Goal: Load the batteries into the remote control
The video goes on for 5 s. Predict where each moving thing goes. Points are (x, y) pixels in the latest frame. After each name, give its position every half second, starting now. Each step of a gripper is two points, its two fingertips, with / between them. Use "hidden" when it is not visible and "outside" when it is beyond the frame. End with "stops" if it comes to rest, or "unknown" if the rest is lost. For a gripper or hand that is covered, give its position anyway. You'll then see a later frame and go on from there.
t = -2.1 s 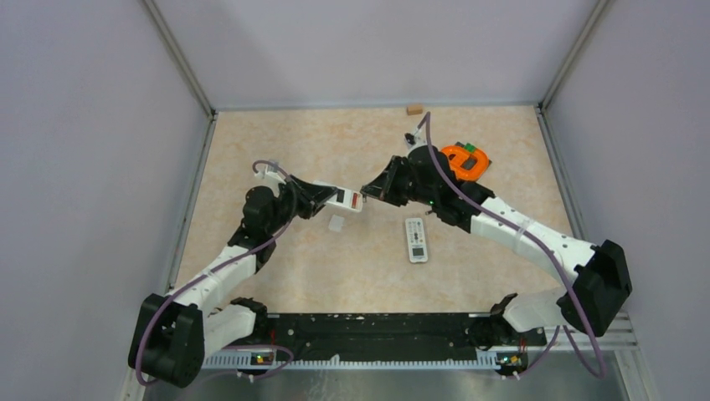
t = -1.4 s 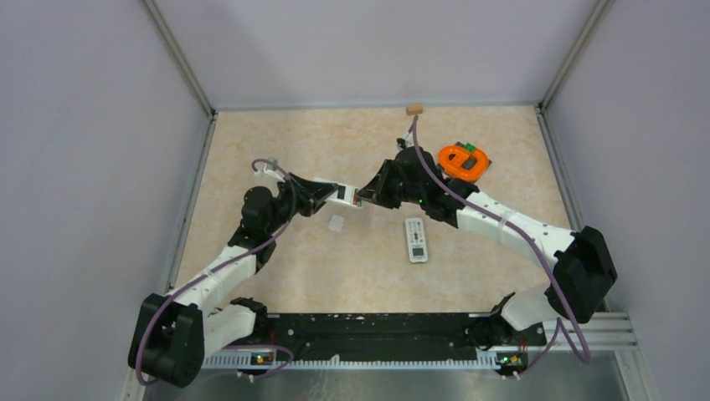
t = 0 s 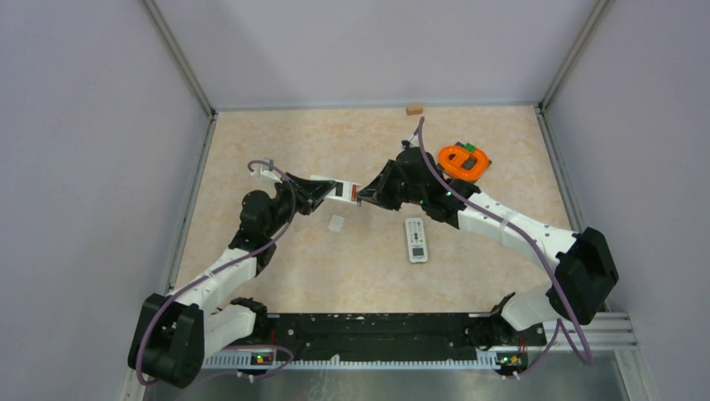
white remote with red face: (335, 189) (334, 189) (337, 190) (353, 202) (354, 208) stops
robot's left gripper: (333, 184)/(334, 181) (334, 184)/(335, 181) (334, 185)/(336, 182) (352, 193)/(354, 191) (356, 204)/(357, 202) (357, 206)/(358, 204) (357, 207)/(358, 205) (357, 207)/(358, 205) (357, 206)/(359, 204) (356, 206)/(357, 203) (352, 202)/(353, 200)
robot's right gripper: (359, 195)/(360, 196) (355, 189)/(361, 194) (356, 180)/(375, 194) (358, 198)/(382, 193) (361, 226)/(378, 211) (360, 233)/(373, 220) (360, 231)/(372, 219) (359, 232)/(371, 219) (361, 230)/(369, 221) (360, 229)/(366, 221) (356, 225)/(371, 213)

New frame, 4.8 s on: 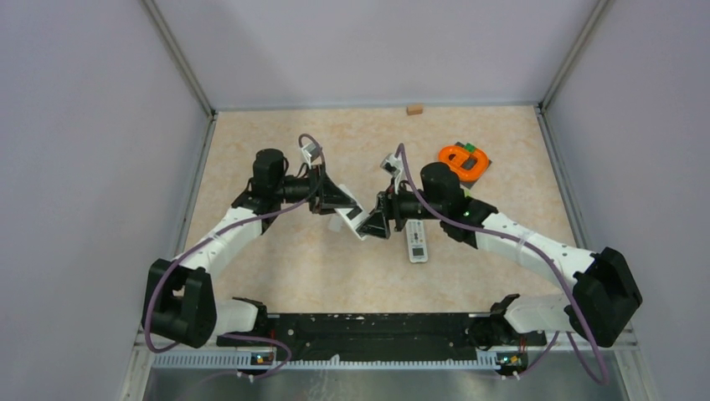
white remote with red face: (351, 212) (346, 205) (337, 203) (302, 203) (275, 206) (275, 209) (276, 209) (278, 207) (299, 198) (310, 186) (318, 176)
small white battery cover: (336, 224) (336, 224) (336, 224) (336, 224) (336, 224) (336, 224) hidden (347, 227) (353, 195) (340, 174) (328, 166)
robot's left gripper: (355, 205)/(356, 203) (348, 198)/(349, 196) (343, 195)/(344, 193) (302, 198)/(306, 195) (268, 201)/(273, 198) (270, 203)/(275, 200) (271, 202)/(276, 200) (272, 202)/(277, 199) (295, 192)/(298, 190) (309, 171)/(309, 168) (317, 169)/(317, 166)
robot's right gripper: (357, 229)/(367, 217) (358, 214)/(371, 206) (355, 216)/(367, 211) (353, 202)/(363, 203) (323, 212)/(331, 213) (326, 220)/(334, 220) (332, 223)/(333, 223) (340, 224)/(340, 224) (353, 192)/(353, 192) (337, 165)/(337, 165) (327, 167)/(327, 167)

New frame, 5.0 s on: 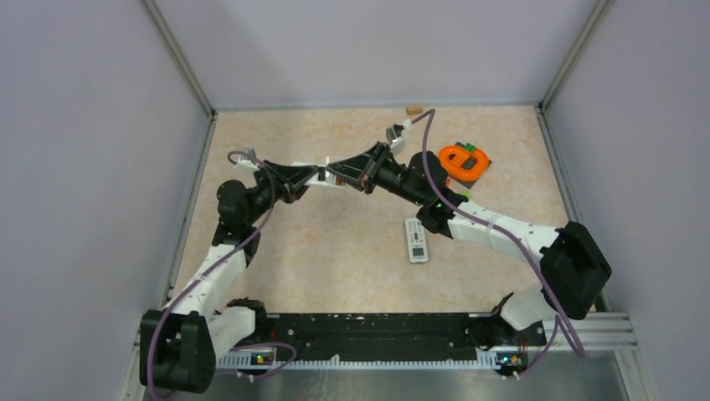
white remote with red face: (318, 175) (318, 173) (318, 173) (318, 173) (319, 173) (320, 174) (321, 175) (319, 174) (314, 168) (315, 166) (336, 185)
small white battery cover: (327, 165) (331, 166) (335, 164) (338, 166) (339, 171) (341, 173) (342, 176) (340, 175) (334, 169) (333, 169) (351, 196)
robot's left gripper: (317, 169)/(317, 166) (317, 167)/(316, 163) (317, 168)/(316, 165) (317, 167)/(316, 164) (317, 168)/(316, 164) (317, 168)/(316, 165) (317, 169)/(316, 166) (318, 171)/(317, 168) (313, 163)/(312, 160) (312, 160)/(313, 157) (335, 177)/(336, 176)
robot's right gripper: (327, 166)/(327, 167) (332, 166)/(333, 166) (335, 164)/(335, 164) (334, 166)/(334, 166) (343, 169)/(343, 170) (350, 172)/(352, 178) (349, 171)/(357, 184) (343, 178)/(345, 181) (335, 169)/(337, 171) (333, 167)/(335, 169) (344, 191)/(358, 190)

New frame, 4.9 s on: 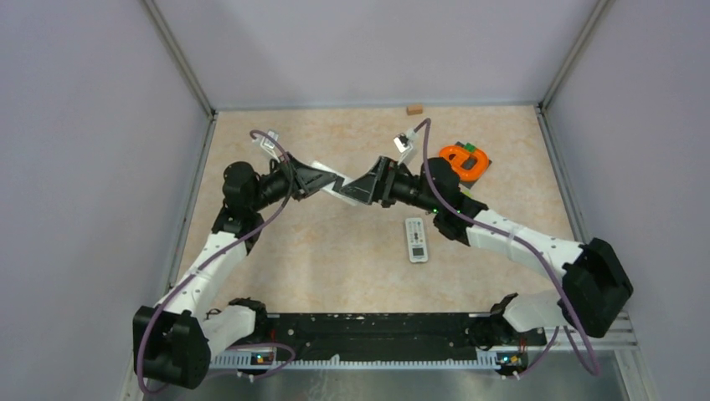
white remote with red face: (336, 183) (337, 199) (333, 202) (328, 187) hidden hidden hidden (372, 175) stops
small white battery cover: (351, 194) (350, 213) (346, 219) (341, 206) hidden hidden hidden hidden hidden hidden hidden
white remote with grey back: (416, 239) (416, 239) (416, 239) (416, 239) (416, 239) (416, 239) (416, 239) (416, 239) (416, 239) (413, 237) (385, 227)
robot's left gripper: (334, 176)/(335, 175) (338, 193)/(339, 193) (336, 197)/(337, 199) (317, 176)/(331, 180) (273, 186)/(300, 176) (259, 191)/(289, 182) (264, 193)/(293, 185) (263, 193)/(292, 183) (270, 195)/(297, 185) (283, 193)/(307, 183) (306, 204)/(325, 194)
robot's right gripper: (341, 189)/(354, 190) (351, 210)/(361, 193) (343, 219)/(345, 213) (346, 193)/(348, 191) (384, 189)/(387, 188) (378, 179)/(384, 177) (368, 188)/(381, 183) (378, 200)/(401, 196) (408, 238)/(432, 238) (406, 242)/(420, 242) (386, 230)/(398, 229)

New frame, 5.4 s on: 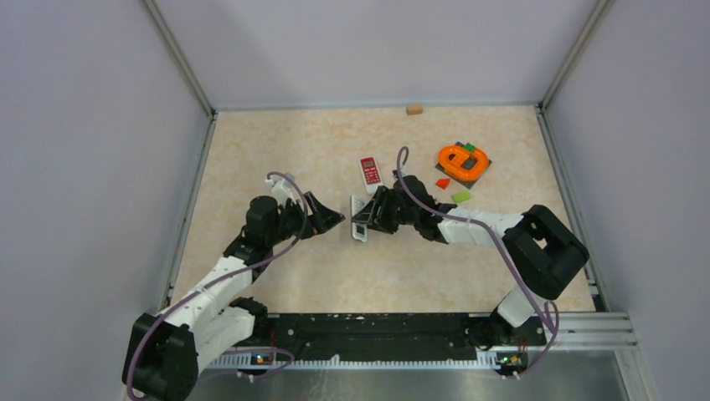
white remote with grey back: (359, 218) (350, 216) (351, 219) (356, 218) (353, 213) (350, 198) (355, 187) (361, 178) (365, 174) (370, 173) (380, 171)
robot's left gripper: (325, 222)/(343, 216) (334, 224)/(351, 220) (343, 226)/(344, 225) (348, 222)/(349, 222) (346, 220)/(350, 221) (346, 211)/(359, 214) (348, 214)/(354, 217) (351, 185)/(356, 191) (351, 170)/(355, 177) (345, 156)/(366, 183) (326, 155)/(352, 160)
robot's right gripper: (355, 219)/(364, 224) (346, 213)/(353, 221) (345, 218)/(352, 225) (348, 203)/(362, 217) (350, 201)/(357, 210) (344, 188)/(348, 193) (348, 186)/(357, 198) (370, 158)/(381, 176) (371, 161)/(377, 172) (373, 163)/(375, 167) (394, 158)/(396, 162)

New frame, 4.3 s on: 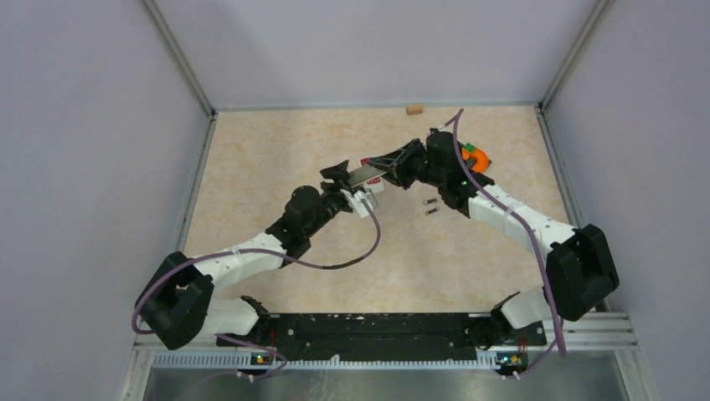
white remote with grey back: (367, 174) (377, 172) (379, 167) (370, 158) (368, 159) (364, 174) (364, 211) (365, 226) (364, 230) stops
robot's left gripper: (350, 162)/(361, 183) (339, 156)/(368, 173) (343, 168)/(352, 158) (354, 166)/(352, 158) (359, 164)/(358, 160) (357, 176)/(358, 174) (358, 216)/(361, 215) (358, 235)/(362, 233) stops
robot's right gripper: (371, 164)/(372, 167) (389, 153)/(391, 157) (397, 151)/(399, 153) (386, 145)/(386, 147) (382, 147)/(382, 149) (387, 157)/(397, 168) (389, 192)/(395, 194) (382, 229)/(388, 231) (380, 228)/(384, 230) stops

